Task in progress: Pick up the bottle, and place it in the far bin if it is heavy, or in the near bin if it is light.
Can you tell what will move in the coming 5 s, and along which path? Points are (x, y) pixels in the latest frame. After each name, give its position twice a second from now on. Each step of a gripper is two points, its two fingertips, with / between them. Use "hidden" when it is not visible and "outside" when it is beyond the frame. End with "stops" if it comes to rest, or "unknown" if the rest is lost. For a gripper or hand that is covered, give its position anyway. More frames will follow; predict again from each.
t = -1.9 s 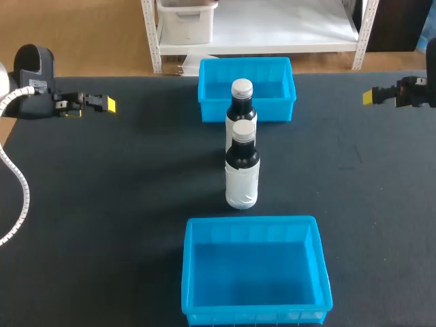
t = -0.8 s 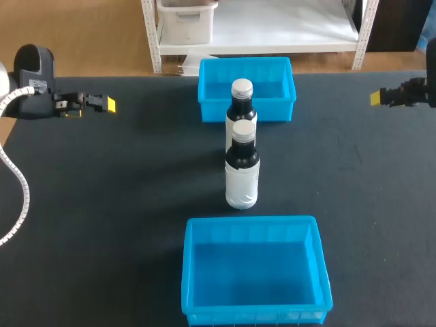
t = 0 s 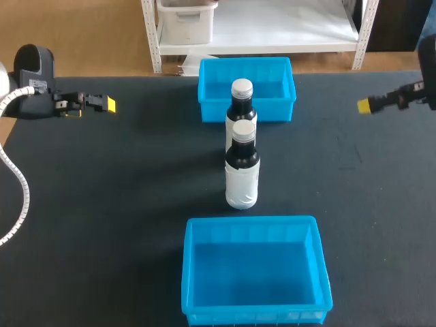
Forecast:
dark bottle with white label and cap: (243, 168) (243, 168) (243, 168) (243, 168) (243, 168) (243, 168) (243, 168) (243, 168) (243, 168) (243, 169) (251, 163)
robot's right gripper: (361, 108)/(388, 100) (350, 114)/(367, 95) (356, 118)/(358, 95) (334, 134)/(320, 108) (300, 150)/(294, 120) (273, 155)/(268, 126) (251, 162)/(247, 133) (240, 164)/(237, 136) (238, 167)/(235, 138) (238, 159)/(237, 141) (239, 151)/(238, 138)

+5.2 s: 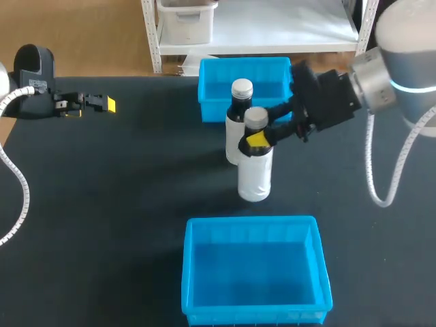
dark bottle with white label and cap: (255, 157) (299, 145) (333, 134) (344, 128) (312, 152) (256, 202) (229, 236) (224, 236) stops
robot's right gripper: (248, 142)/(248, 129) (293, 127)/(294, 114) (335, 117)/(333, 103) (358, 106)/(351, 90) (321, 130)/(306, 113) (262, 184)/(243, 168) (231, 221)/(212, 206) (226, 225)/(209, 210) (228, 230)/(208, 212) (246, 219)/(214, 190) (284, 157)/(267, 127)

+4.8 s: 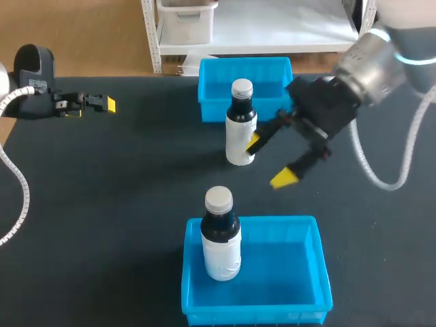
dark bottle with white label and cap: (241, 125) (241, 125) (241, 125) (241, 125) (241, 125) (243, 124) (258, 115) (292, 102) (317, 83) (326, 60) (288, 46)
robot's right gripper: (270, 185)/(246, 156) (285, 130)/(278, 101) (258, 117)/(256, 90) (240, 118)/(239, 93) (236, 115)/(235, 98) (235, 111)/(235, 100) (252, 97)/(252, 86) (289, 87)/(289, 76) (322, 70)/(324, 59) (324, 41)/(324, 29) (284, 22)/(286, 11)

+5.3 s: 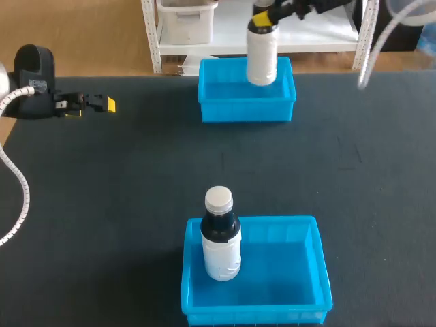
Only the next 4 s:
dark bottle with white label and cap: (262, 41) (250, 44) (238, 46) (227, 50) (224, 56) (222, 62) (223, 67) stops
robot's right gripper: (257, 21)/(260, 10) (229, 33)/(232, 24) (222, 36)/(225, 27) (218, 31)/(221, 21) (214, 36)/(218, 27) (213, 45)/(217, 36) (214, 51)/(218, 42) (217, 55)/(227, 37) (263, 47)/(267, 31)

